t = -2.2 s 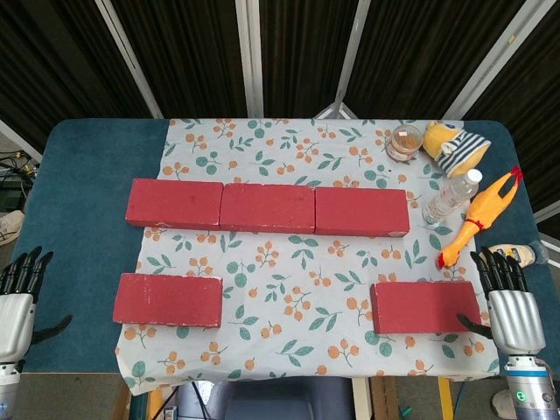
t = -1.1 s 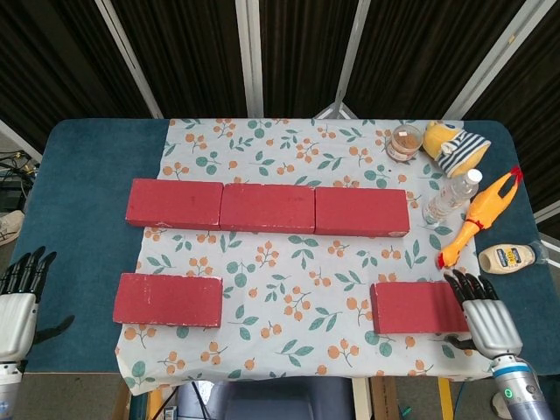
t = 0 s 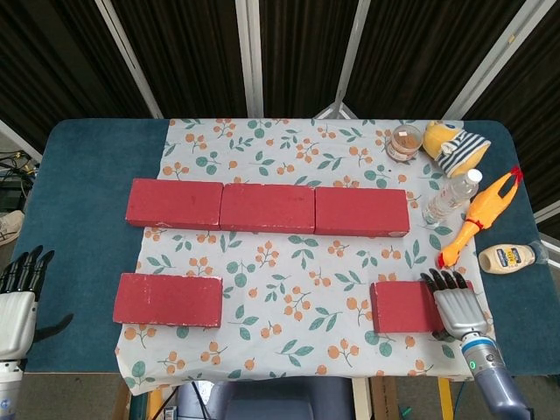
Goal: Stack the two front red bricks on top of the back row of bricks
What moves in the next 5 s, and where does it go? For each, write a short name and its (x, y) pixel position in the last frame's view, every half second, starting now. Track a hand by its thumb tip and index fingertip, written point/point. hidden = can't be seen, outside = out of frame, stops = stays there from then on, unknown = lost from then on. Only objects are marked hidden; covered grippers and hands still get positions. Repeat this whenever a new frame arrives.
red brick: (425, 307) (423, 307) (413, 291) (378, 253) (324, 218) (295, 202) (293, 199) (303, 197) (309, 200) stops
left robot hand: (72, 315)/(53, 251) (73, 315)/(55, 251) (72, 314)/(54, 251) (73, 310)/(55, 247) (75, 305)/(58, 243) (71, 301)/(52, 240) (64, 299)/(41, 238) (57, 299)/(31, 238) (59, 299)/(34, 239) stops
right robot hand: (434, 333)/(422, 275) (431, 333)/(417, 277) (422, 318)/(408, 261) (387, 280)/(374, 221) (327, 244)/(321, 187) (291, 222)/(291, 173) (290, 219)/(288, 169) (302, 216)/(299, 167) (309, 218)/(306, 170) (309, 220)/(304, 172) (314, 220)/(309, 171)

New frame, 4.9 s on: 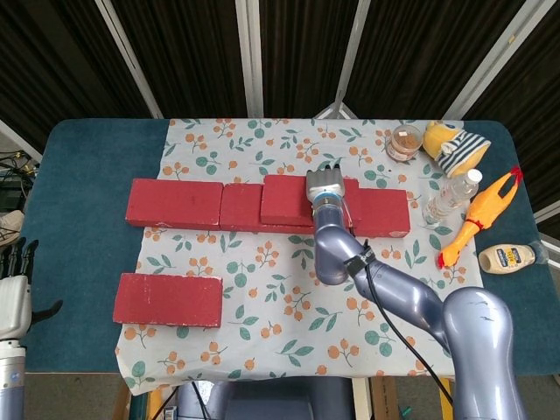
left robot hand: (61, 301)/(38, 241) (62, 301)/(38, 241) (63, 301)/(39, 241) (62, 301)/(39, 241) (64, 297)/(40, 236) (90, 303)/(79, 241) (110, 310)/(107, 247) (123, 308)/(132, 246) (139, 315)/(158, 255) (154, 325)/(178, 269) (160, 326)/(183, 271)
right robot hand: (314, 220)/(309, 171) (313, 220)/(309, 171) (313, 222)/(308, 170) (311, 223)/(306, 169) (310, 215)/(297, 155) (383, 233)/(381, 163) (455, 282)/(476, 215) (471, 309)/(497, 248) (470, 312)/(497, 251) (473, 314)/(501, 252) (475, 313)/(503, 251)

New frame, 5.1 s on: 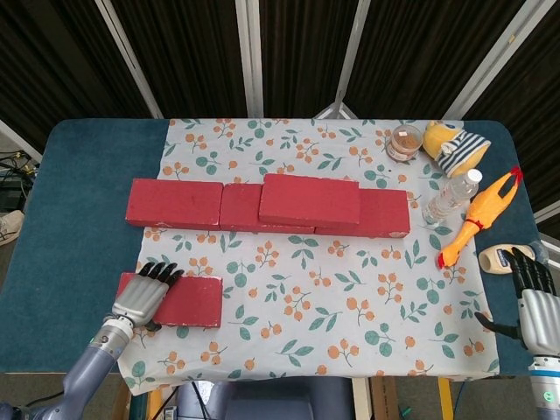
red brick: (169, 300) (168, 297) (168, 292) (172, 274) (181, 232) (191, 178) (200, 178) (198, 186) (205, 192) (208, 193) (211, 194)
left robot hand: (160, 326)/(184, 271) (158, 322)/(180, 267) (160, 318)/(181, 264) (164, 299)/(183, 247) (173, 256)/(191, 203) (184, 202)/(201, 148) (193, 200)/(213, 150) (189, 207)/(209, 158) (194, 213)/(216, 165) (198, 213)/(219, 166) (202, 215)/(222, 168)
right robot hand: (476, 313)/(503, 251) (478, 312)/(507, 251) (478, 312)/(509, 251) (478, 311)/(509, 250) (481, 309)/(512, 249) (487, 305)/(519, 248) (490, 307)/(525, 249) (489, 306)/(523, 249) (491, 306)/(526, 249) (494, 307)/(530, 248) (496, 307)/(531, 248)

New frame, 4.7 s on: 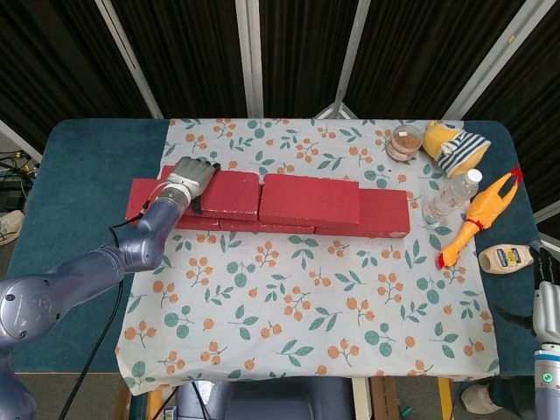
robot's left hand: (206, 197) (210, 199) (211, 199) (212, 200) (213, 200) (212, 200) (217, 192) (216, 192) (214, 190) (214, 190) (210, 181)

